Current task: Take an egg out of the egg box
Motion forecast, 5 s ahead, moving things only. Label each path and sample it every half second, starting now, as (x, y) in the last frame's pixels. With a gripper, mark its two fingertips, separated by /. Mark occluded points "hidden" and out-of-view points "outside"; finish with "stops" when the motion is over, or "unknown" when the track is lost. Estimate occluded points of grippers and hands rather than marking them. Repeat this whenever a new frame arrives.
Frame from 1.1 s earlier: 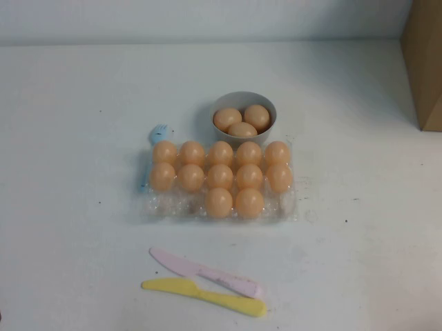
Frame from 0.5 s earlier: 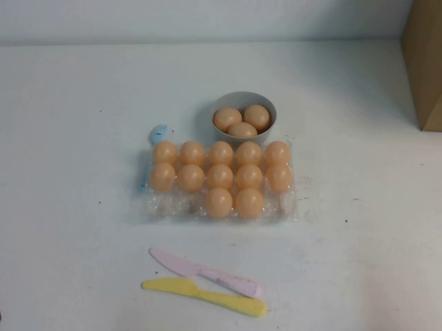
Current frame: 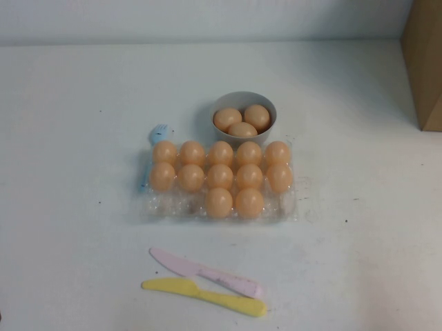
robot's right gripper: outside outside outside (397, 144)/(397, 144) (307, 179)/(310, 173) (246, 195)/(250, 168) (248, 203)/(251, 176) (261, 195)/(259, 166) (255, 208)/(251, 179) (248, 215)/(245, 188) (244, 211)/(242, 190)

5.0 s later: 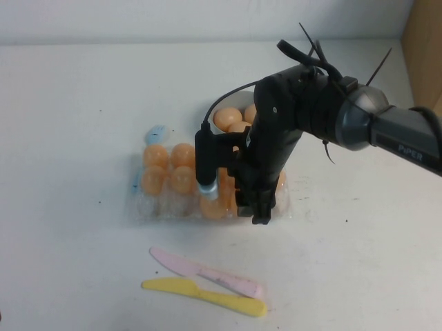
brown egg: (244, 203) (243, 169) (242, 134) (242, 100) stops
robot's right gripper: (244, 211)/(242, 190) (245, 173)/(247, 151) (241, 94)/(255, 78) (237, 106)/(260, 88) (248, 53)/(250, 52) (383, 58)/(383, 58) outside outside outside outside outside

